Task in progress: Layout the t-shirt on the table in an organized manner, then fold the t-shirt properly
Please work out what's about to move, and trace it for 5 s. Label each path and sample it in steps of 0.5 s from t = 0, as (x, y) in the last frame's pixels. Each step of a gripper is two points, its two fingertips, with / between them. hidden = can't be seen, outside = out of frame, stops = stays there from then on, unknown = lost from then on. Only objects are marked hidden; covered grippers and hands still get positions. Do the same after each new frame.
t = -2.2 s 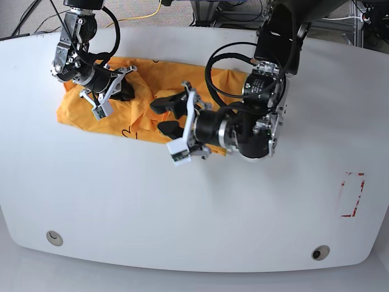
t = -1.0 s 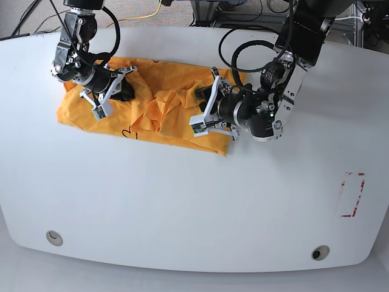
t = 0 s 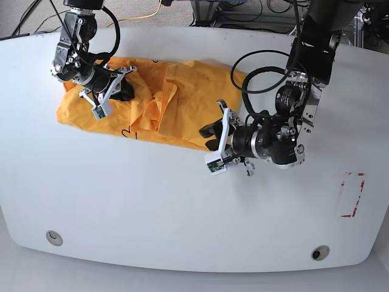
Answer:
robot's left gripper: (204, 143)/(199, 133) (202, 139)/(197, 129) (171, 139)/(159, 119) (163, 134)/(153, 115) (157, 132)/(147, 114) (158, 135)/(149, 122) (171, 131)/(168, 126) (174, 133)/(172, 131) (175, 145)/(173, 143) (166, 146)/(165, 144) (167, 154)/(165, 152)

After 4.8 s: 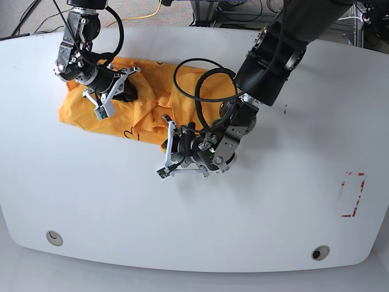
orange t-shirt: (153, 104) (153, 104) (153, 104) (153, 104) (154, 104) (154, 104) (156, 104) (158, 105) (159, 105) (159, 105) (163, 103)
robot's left gripper: (166, 152)/(165, 150) (168, 154)/(163, 148) (146, 164)/(136, 151) (205, 164)/(194, 154) (211, 139)/(206, 134) (222, 123)/(218, 119) (224, 122)/(219, 118) (231, 121)/(227, 117) (231, 119)/(227, 115) stops
robot's right gripper: (134, 97)/(132, 98) (134, 97)/(131, 97) (134, 96)/(131, 97) (133, 96)/(131, 97) (134, 96)/(131, 97) (135, 97)/(130, 98) (119, 116)/(89, 123) (68, 107)/(41, 101) (75, 99)/(57, 89) (107, 107)/(89, 100) (108, 99)/(106, 98)

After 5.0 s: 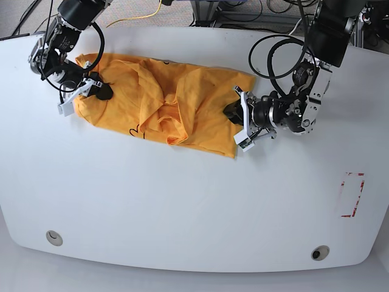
orange t-shirt: (163, 103) (142, 121) (153, 123) (157, 125) (162, 123) (161, 120) (160, 121) (169, 121) (180, 124) (186, 127) (186, 127)
robot's left gripper: (229, 119)/(225, 115) (202, 125)/(198, 121) (188, 128)/(183, 124) (186, 126)/(182, 122) (186, 126)/(181, 122) (184, 126)/(179, 122) (184, 126)/(179, 122) (194, 132)/(190, 129) (212, 142)/(207, 138) (212, 151)/(207, 148) (230, 167)/(226, 163)
robot's right gripper: (108, 99)/(106, 98) (96, 130)/(94, 130) (134, 130)/(133, 131) (149, 141)/(148, 142) (168, 130)/(152, 143) (192, 133)/(171, 152) (189, 152)/(167, 171) (199, 143)/(178, 164) (173, 144)/(152, 163) (163, 134)/(142, 154) (162, 132)/(141, 151)

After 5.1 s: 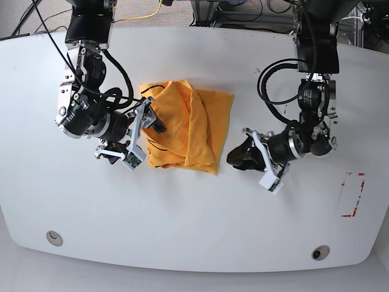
orange t-shirt: (186, 127) (186, 127) (187, 127) (188, 127) (197, 126) (214, 125) (219, 124) stops
robot's left gripper: (235, 170)/(231, 166) (277, 176)/(273, 173) (278, 164)/(273, 162) (278, 164)/(273, 162) (279, 156)/(274, 153) (279, 150)/(274, 147) (277, 151)/(272, 147) (276, 154)/(271, 150) (288, 154)/(283, 150) (311, 154)/(306, 151) (329, 150)/(324, 147)
robot's right gripper: (163, 131)/(142, 149) (168, 128)/(148, 144) (177, 128)/(168, 136) (189, 136)/(188, 137) (228, 134)/(227, 135) (245, 123)/(222, 148) (237, 119)/(212, 147) (225, 115)/(209, 133) (236, 110)/(221, 124) (238, 120)/(234, 124) (266, 128)/(257, 140)

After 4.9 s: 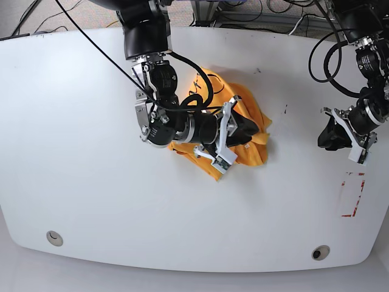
orange t-shirt: (219, 124) (223, 122) stops
robot's left gripper: (327, 151)/(322, 149) (326, 151)/(321, 148) (318, 148)/(312, 144) (307, 138)/(302, 135) (304, 136)/(298, 133) (304, 137)/(299, 133) (304, 136)/(299, 133) (303, 136)/(298, 132) (296, 134)/(291, 130) stops
robot's right gripper: (260, 132)/(253, 139) (278, 114)/(258, 143) (234, 150)/(211, 174) (224, 159)/(202, 178) (217, 154)/(198, 169) (217, 137)/(206, 146) (219, 146)/(213, 153) (207, 152)/(203, 156) (212, 146)/(193, 161) (214, 140)/(201, 150) (216, 140)/(214, 142)

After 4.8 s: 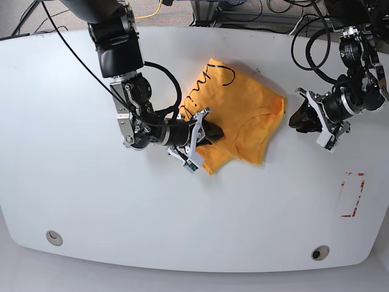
orange t-shirt: (230, 116) (217, 125) (205, 133) (193, 140) (183, 140) (183, 140) (182, 141) (182, 141) (187, 127) (194, 111) (197, 104)
robot's left gripper: (296, 134)/(291, 130) (296, 134)/(291, 130) (290, 132)/(285, 128) (281, 129)/(276, 125) (267, 131)/(262, 127) (257, 131)/(253, 126) (258, 131)/(253, 126) (255, 131)/(250, 126) (255, 131)/(250, 126) (251, 128)/(246, 123) (251, 131)/(246, 125)
robot's right gripper: (219, 138)/(216, 141) (208, 149)/(208, 150) (186, 161)/(185, 161) (167, 167)/(166, 167) (162, 154)/(148, 159) (153, 158)/(123, 171) (146, 158)/(135, 164) (148, 149)/(141, 152) (158, 125)/(151, 128) (167, 102)/(161, 106) (164, 115)/(149, 125)

